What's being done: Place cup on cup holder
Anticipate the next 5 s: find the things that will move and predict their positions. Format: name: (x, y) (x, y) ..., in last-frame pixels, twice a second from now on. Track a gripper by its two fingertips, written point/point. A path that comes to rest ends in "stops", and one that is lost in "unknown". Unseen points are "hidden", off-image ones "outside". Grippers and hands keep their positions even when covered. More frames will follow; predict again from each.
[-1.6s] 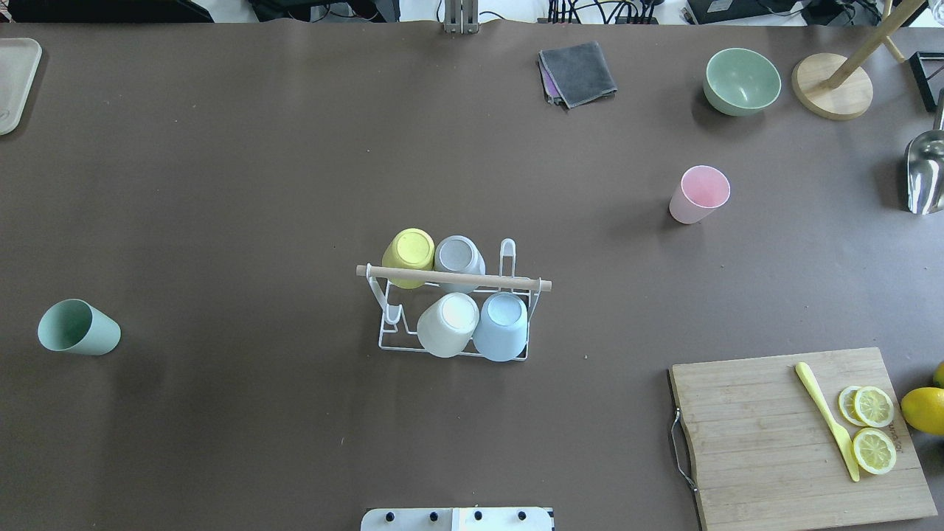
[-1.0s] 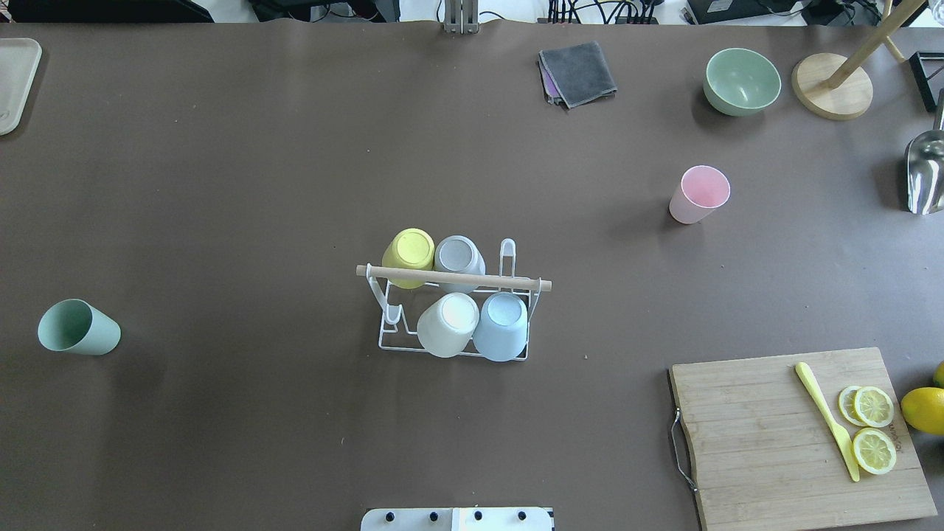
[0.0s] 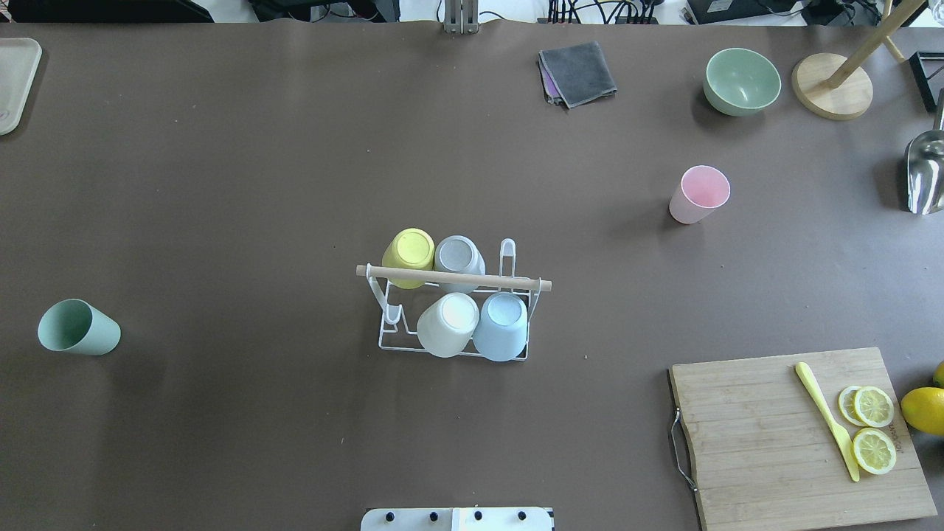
robot's right gripper: outside outside outside outside outside outside outside (911, 190)/outside (810, 175)/(869, 166) (751, 139)/(810, 130) (699, 119)/(756, 114)

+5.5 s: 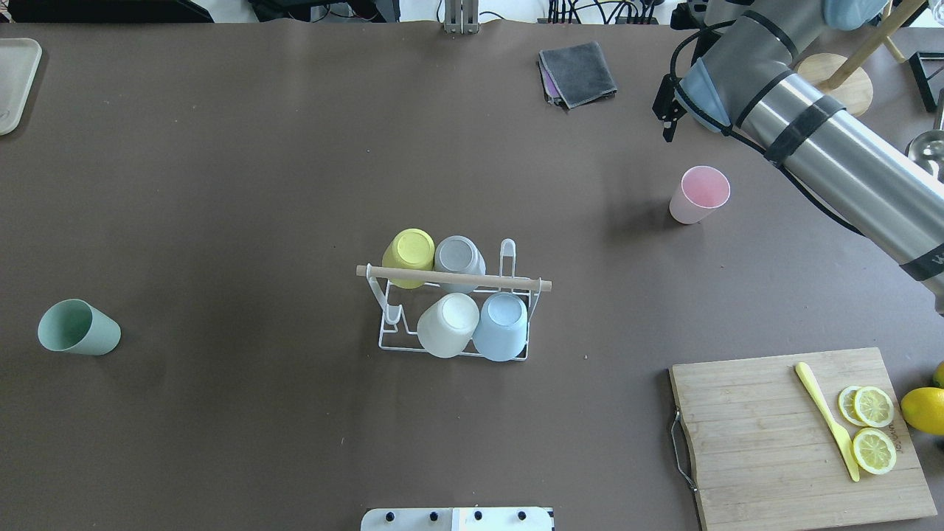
pink cup: (699, 195) (699, 195) (699, 195) (699, 195) (699, 195) (699, 195) (699, 195) (701, 195) (704, 195) (706, 195) (702, 160)
robot's left gripper: outside outside/(53, 141) (42, 176)/(101, 195) (63, 196)/(121, 215) (81, 228)/(137, 248) (74, 247)/(132, 268) (71, 267)/(122, 295) (49, 284)/(95, 318) (38, 286)/(79, 324) (39, 291)/(76, 332) (37, 297)/(74, 338)
robot's right gripper: (669, 141)/(721, 136) (664, 149)/(713, 141) (669, 154)/(717, 144) (664, 162)/(711, 152) (654, 183)/(699, 170) (654, 193)/(700, 180) (660, 196)/(705, 183) (668, 203)/(713, 189) (673, 209)/(717, 196) (672, 210)/(712, 197) (678, 195)/(710, 185)

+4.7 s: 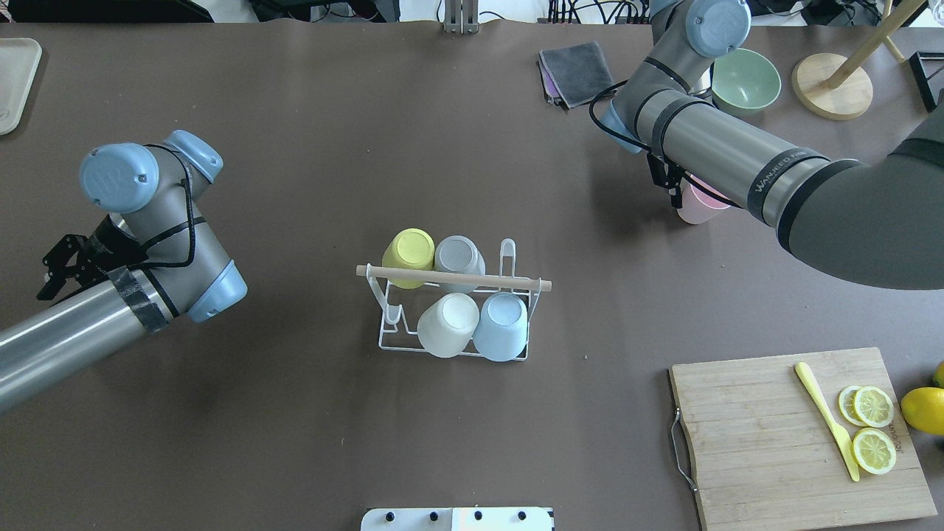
pink cup: (706, 195) (700, 143) (685, 85) (654, 15) (602, 11) (560, 20) (557, 25) (556, 44) (538, 76) (520, 107) (485, 151)
robot's left gripper: (40, 294)/(77, 335) (34, 299)/(72, 340) (33, 301)/(71, 342) (36, 301)/(72, 342) (43, 300)/(76, 340) (46, 301)/(74, 340) (49, 304)/(73, 341) (51, 306)/(74, 344) (51, 315)/(73, 352) (48, 321)/(68, 356) (48, 325)/(65, 354)
robot's right gripper: (677, 209)/(709, 199) (680, 175)/(713, 166) (648, 97)/(682, 87) (604, 26)/(641, 13) (568, 11)/outside (521, 12)/outside (521, 16)/outside (540, 7)/outside (521, 10)/outside (506, 95)/(527, 72) (468, 134)/(485, 113)

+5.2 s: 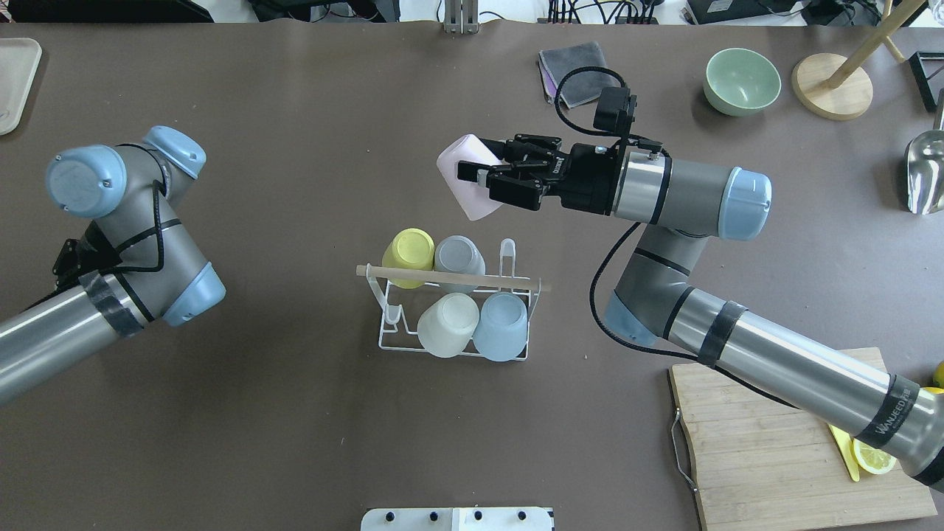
pink cup: (472, 177) (479, 202) (484, 208) (490, 204) (487, 214) (488, 227) (492, 233) (494, 235) (497, 237) (506, 253) (510, 261)
mint green cup: hidden hidden (105, 147) (161, 61) (201, 71) (244, 121) (301, 203) (334, 247) (356, 263) (378, 284) (384, 291)
robot's left gripper: (51, 306)/(68, 335) (58, 213)/(78, 244) (90, 101)/(112, 138) (146, 40)/(172, 83) (195, 52)/(222, 100) (242, 94)/(271, 146) (308, 181)/(330, 234) (347, 231)/(366, 283) (372, 245)/(390, 291) (387, 266)/(404, 313) (385, 267)/(403, 314)
robot's right gripper: (459, 164)/(474, 143) (466, 198)/(478, 176) (472, 203)/(483, 177) (478, 197)/(489, 169) (474, 210)/(486, 181) (474, 224)/(485, 195) (480, 233)/(490, 202) (482, 232)/(492, 201) (488, 235)/(497, 204) (497, 235)/(509, 191) (516, 207)/(530, 163)

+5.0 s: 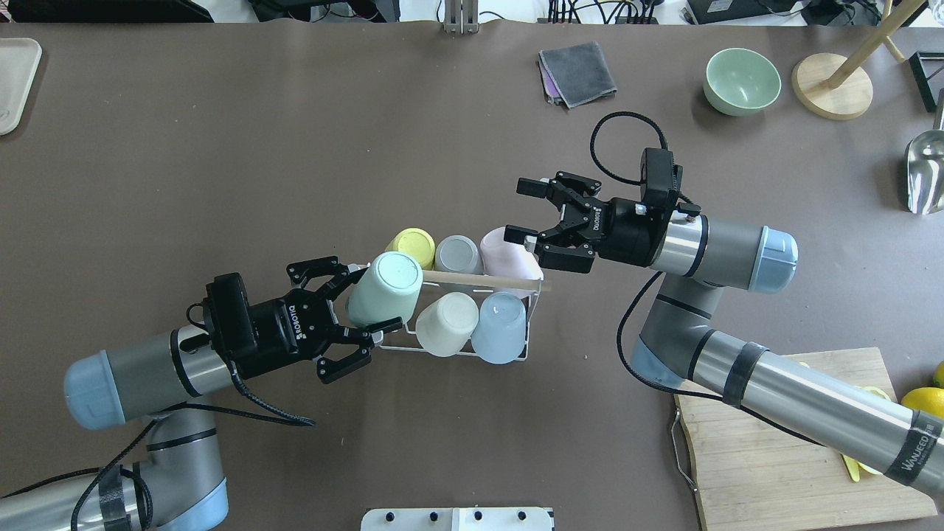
mint green cup: (385, 292) (381, 285) (381, 286) (386, 303) (391, 320) stops
robot's left gripper: (385, 268)/(403, 315) (383, 262)/(402, 308) (381, 262)/(402, 312) (381, 261)/(404, 318) (375, 250)/(401, 311) (315, 156)/(352, 215) (181, 58)/(236, 104) (33, 30)/(96, 52) outside outside outside
robot's right gripper: (513, 214)/(526, 170) (549, 91)/(577, 58) (565, 67)/(605, 45) (601, 101)/(649, 85) (665, 150)/(720, 134) (761, 148)/(821, 126) (896, 135)/outside outside outside stops

